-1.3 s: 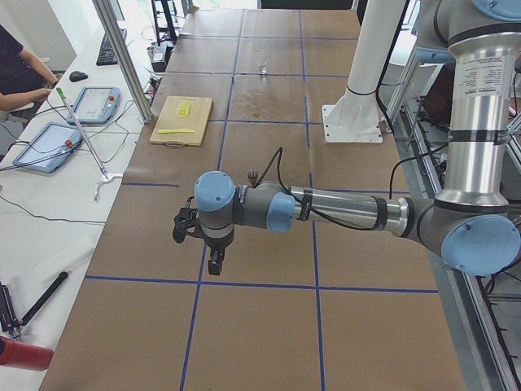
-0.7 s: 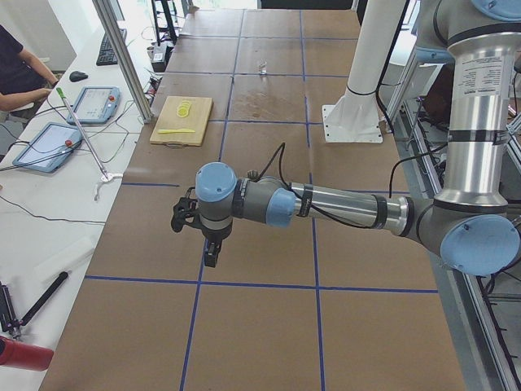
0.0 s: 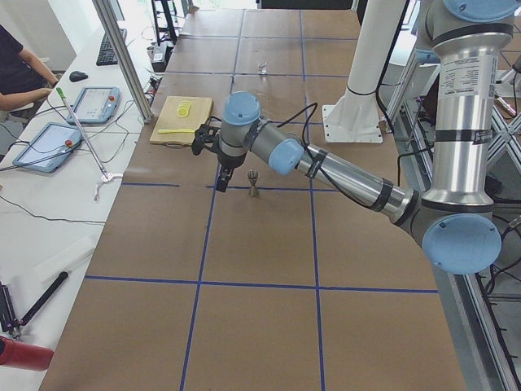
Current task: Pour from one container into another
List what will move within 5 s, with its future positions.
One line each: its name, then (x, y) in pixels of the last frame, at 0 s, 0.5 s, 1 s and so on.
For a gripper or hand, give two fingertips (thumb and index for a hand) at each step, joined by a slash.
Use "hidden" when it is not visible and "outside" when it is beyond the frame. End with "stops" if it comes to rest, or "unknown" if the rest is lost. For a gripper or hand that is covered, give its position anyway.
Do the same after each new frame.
hand on the left: (50, 90)/(51, 93) (50, 90)/(51, 93) (49, 90)/(51, 92) (49, 90)/(51, 92) (49, 87)/(52, 89) (49, 83)/(54, 86) stops
hand on the right: (53, 85)/(57, 86) (37, 88)/(41, 91) (21, 92)/(24, 97) (4, 96)/(8, 103) (16, 92)/(20, 98) (30, 88)/(35, 93) (38, 86)/(43, 90) stops
robot's left gripper: (219, 195)/(229, 172) (242, 170)/(246, 148) (260, 172)/(260, 151) (274, 177)/(273, 158) (274, 181)/(273, 164) (265, 188)/(263, 172) (260, 190)/(257, 174) (256, 193)/(254, 177) (253, 191)/(250, 176) (251, 193)/(249, 179) (251, 193)/(249, 180)
robot's right gripper: (258, 7)/(258, 0) (258, 7)/(258, 2) (257, 8)/(257, 2) (256, 8)/(257, 2) (256, 8)/(256, 3) (256, 9)/(257, 4) (258, 13)/(261, 8) (260, 18)/(263, 12) (261, 23)/(265, 17) stops

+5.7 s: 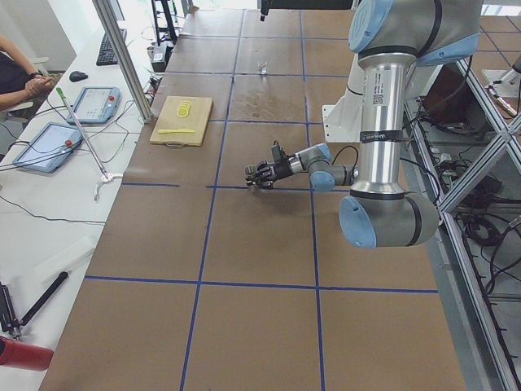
steel jigger: (252, 178) (248, 166) (245, 153) (242, 143) (240, 135) (240, 132) (239, 130) (238, 130) (236, 133) (235, 135) (233, 138)
hand on the left: (46, 79)/(51, 81) (36, 72)/(42, 75) (27, 65)/(33, 68) (19, 58)/(24, 61) (12, 50)/(15, 52) (9, 48)/(13, 49) (8, 48)/(13, 48) (8, 46)/(12, 45) (8, 45)/(12, 44) (7, 47)/(12, 46) (28, 61)/(33, 62)
hand on the right: (41, 85)/(47, 88) (36, 77)/(41, 81) (31, 70)/(35, 74) (25, 62)/(26, 67) (17, 54)/(15, 58) (15, 53)/(13, 58) (13, 55)/(12, 60) (13, 54)/(12, 59) (12, 53)/(11, 58) (12, 55)/(11, 59) (30, 67)/(31, 70)
robot's left gripper: (247, 185)/(246, 181) (241, 167)/(241, 163) (238, 152)/(239, 148) (237, 144)/(238, 140) (235, 139)/(236, 136) (236, 135)/(238, 132) (235, 134)/(237, 130) (234, 134)/(235, 130) (232, 136)/(233, 133) (231, 140)/(232, 136) (229, 143)/(230, 139)
robot's right gripper: (262, 23)/(265, 18) (263, 28)/(266, 22) (268, 34)/(270, 27) (271, 44)/(273, 37) (271, 49)/(272, 41) (272, 50)/(272, 43) (272, 54)/(272, 46) (271, 61)/(271, 53) (270, 65)/(269, 56) (268, 69)/(267, 59) (266, 69)/(265, 59)

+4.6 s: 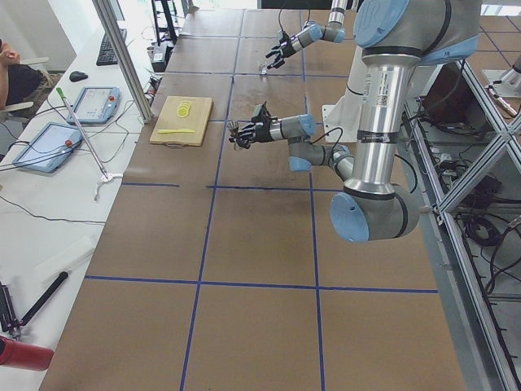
hand on the left: (7, 47)/(12, 46) (34, 65)/(39, 66) (52, 77)/(57, 80) (54, 80)/(59, 82) (55, 82)/(59, 83) stops
hand on the right: (12, 55)/(11, 59) (34, 69)/(37, 73) (50, 79)/(55, 82) stops
robot's right gripper: (267, 70)/(266, 60) (265, 69)/(264, 59) (262, 74)/(260, 64) (261, 75)/(259, 65) (260, 74)/(259, 65) (260, 73)/(258, 64) (259, 73)/(258, 64) (259, 74)/(258, 64) (259, 74)/(257, 65) stops

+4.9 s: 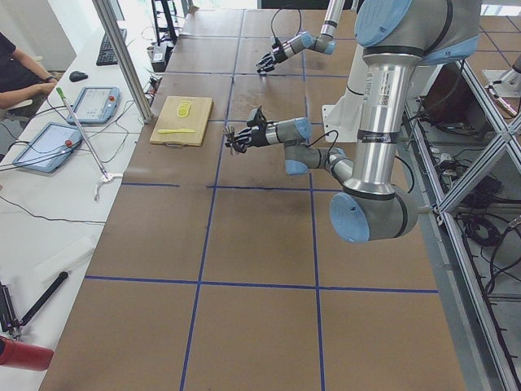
steel jigger: (230, 140) (234, 128) (237, 116) (241, 103) (245, 97) (248, 92) (252, 87) stops
small clear glass cup: (262, 68) (258, 64) (253, 60) (249, 56) (243, 50) (239, 45) (240, 46) (243, 50) (246, 54) stops
robot's left gripper: (226, 145)/(228, 142) (227, 143)/(228, 139) (232, 125)/(234, 122) (237, 108)/(240, 105) (242, 102)/(245, 100) (246, 98)/(248, 96) (249, 94)/(252, 92) (249, 91)/(252, 89) stops
robot's right gripper: (257, 73)/(256, 68) (254, 71)/(253, 66) (251, 66)/(249, 61) (245, 64)/(242, 58) (239, 57)/(236, 50) (234, 53)/(231, 45) (235, 55)/(231, 46) (241, 60)/(237, 52) (243, 64)/(239, 55) stops

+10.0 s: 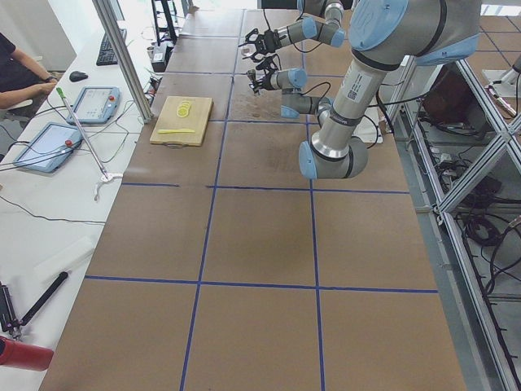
steel jigger: (253, 81) (252, 83) (251, 84) (250, 85) (241, 104) (232, 124) (223, 144) (227, 166) (235, 178) (243, 179) (251, 180)
robot's left gripper: (251, 87)/(254, 84) (251, 86)/(253, 84) (250, 88)/(253, 86) (248, 90)/(251, 87) (238, 104)/(241, 101) (226, 127)/(228, 123) (218, 151)/(219, 147) (220, 176)/(220, 172) (232, 185)/(232, 181) (244, 187)/(245, 183) (247, 184)/(248, 181)
robot's right gripper: (242, 59)/(238, 49) (241, 59)/(238, 48) (239, 56)/(237, 46) (237, 53)/(236, 45) (237, 51)/(238, 46) (245, 48)/(245, 42) (247, 49)/(248, 44) stops

